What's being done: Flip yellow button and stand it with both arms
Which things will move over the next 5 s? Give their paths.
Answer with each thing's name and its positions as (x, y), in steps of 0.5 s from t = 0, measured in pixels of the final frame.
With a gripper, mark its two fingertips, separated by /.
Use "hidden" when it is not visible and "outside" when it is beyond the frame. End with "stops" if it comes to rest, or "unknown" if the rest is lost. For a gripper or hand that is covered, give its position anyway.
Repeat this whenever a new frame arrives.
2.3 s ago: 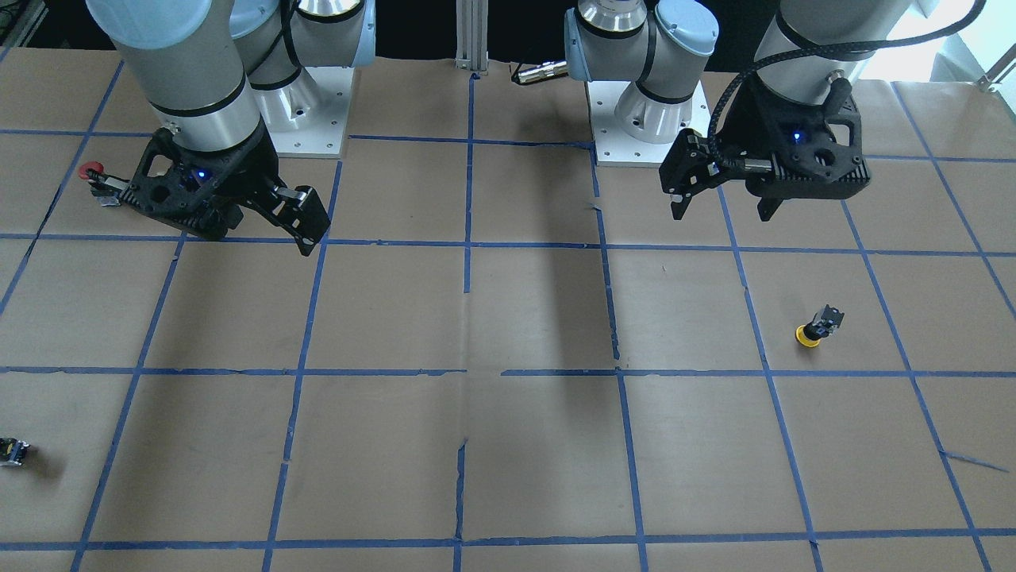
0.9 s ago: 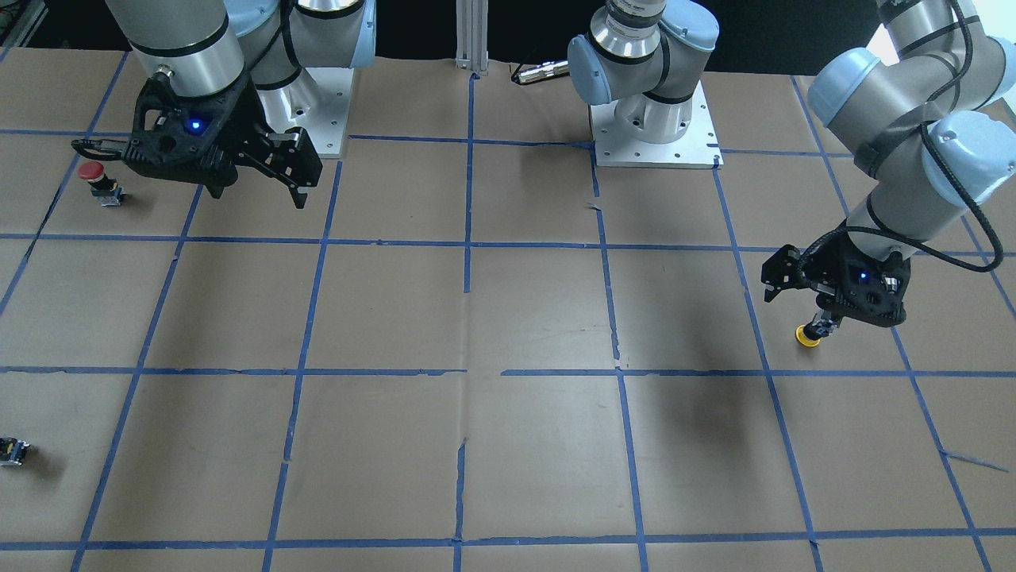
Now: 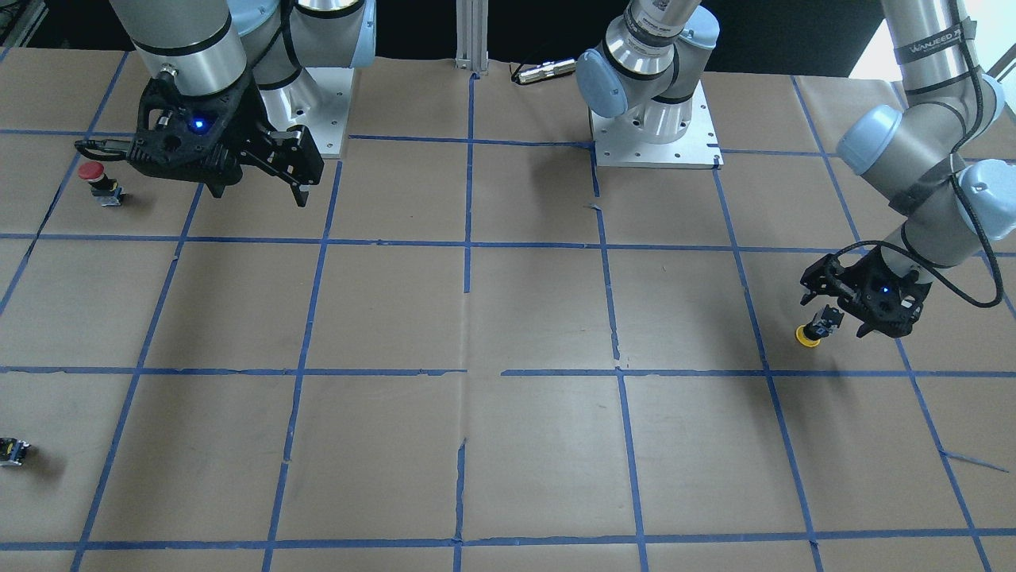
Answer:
yellow push button: (819, 327) (814, 333) (808, 338) (726, 323) (629, 267) (528, 200) (459, 144) (437, 112) stops
robot's left gripper: (856, 331)/(804, 301) (838, 332)/(802, 308) (821, 339)/(804, 326) (752, 330)/(738, 316) (621, 284)/(608, 268) (524, 215)/(515, 195) (462, 142)/(459, 117) (448, 124)/(447, 98) stops
robot's right gripper: (299, 200)/(223, 192) (300, 200)/(223, 192) (301, 201)/(224, 193) (303, 206)/(227, 198) (281, 213)/(211, 202) (282, 198)/(231, 186) (307, 172)/(278, 156) (339, 142)/(328, 124) (385, 118)/(377, 97) (402, 131)/(387, 105) (406, 128)/(394, 103)

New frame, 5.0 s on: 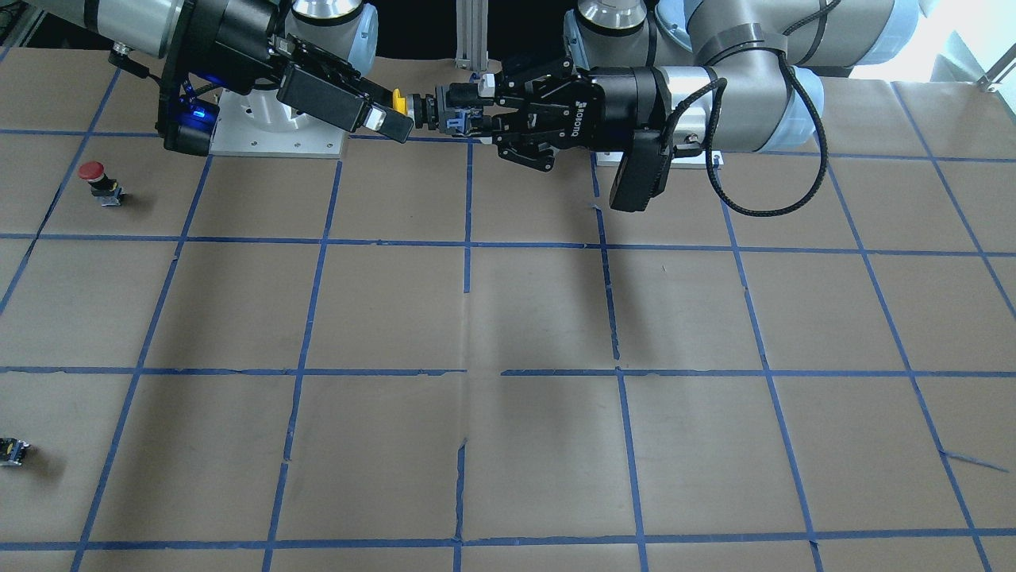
yellow push button: (437, 110) (437, 110) (437, 110) (376, 147) (283, 204) (186, 250) (126, 280) (66, 310) (24, 326) (14, 318) (34, 312)
robot's left gripper: (448, 124)/(447, 98) (448, 121)/(447, 94) (449, 127)/(448, 95) (473, 155)/(463, 90) (516, 216)/(485, 175) (601, 268)/(548, 247) (727, 263)/(654, 260) (752, 226)/(673, 225) (755, 237)/(676, 238) stops
robot's right gripper: (406, 128)/(393, 103) (413, 124)/(406, 110) (413, 123)/(406, 110) (370, 150)/(367, 135) (258, 225)/(253, 208) (169, 263)/(152, 252) (82, 292)/(61, 286) (36, 317)/(13, 314) (3, 341)/outside outside (24, 316)/outside

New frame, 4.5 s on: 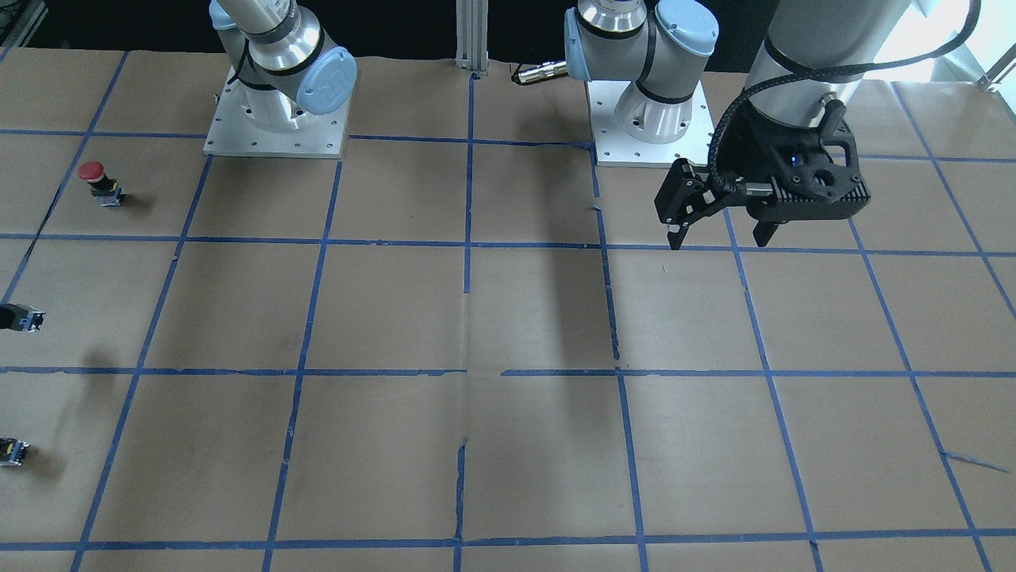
yellow push button: (13, 318) (35, 311) (49, 307) (54, 305) (60, 303) stops
robot's right gripper: outside (29, 315)/outside (53, 309)/(22, 317) (58, 306)/(28, 315) (66, 303)/(28, 314) (68, 290)/(2, 308) (43, 270)/outside (45, 259)/outside (109, 248)/(30, 253) (169, 174)/(84, 173) (226, 159)/(145, 160)

